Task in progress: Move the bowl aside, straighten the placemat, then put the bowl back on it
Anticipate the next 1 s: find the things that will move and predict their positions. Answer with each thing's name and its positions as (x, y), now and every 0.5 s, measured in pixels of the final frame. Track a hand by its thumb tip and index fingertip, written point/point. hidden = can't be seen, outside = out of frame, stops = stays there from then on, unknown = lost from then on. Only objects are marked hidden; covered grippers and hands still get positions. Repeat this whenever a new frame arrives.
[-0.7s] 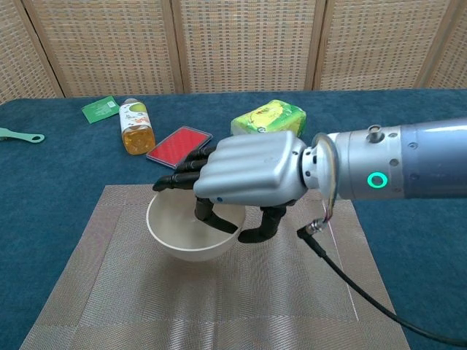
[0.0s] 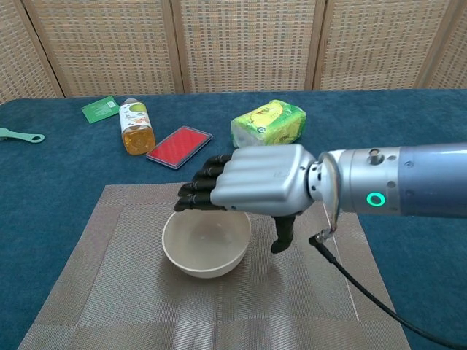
silver and black robot hand: (274, 250)/(176, 209) (392, 141)/(326, 52) outside

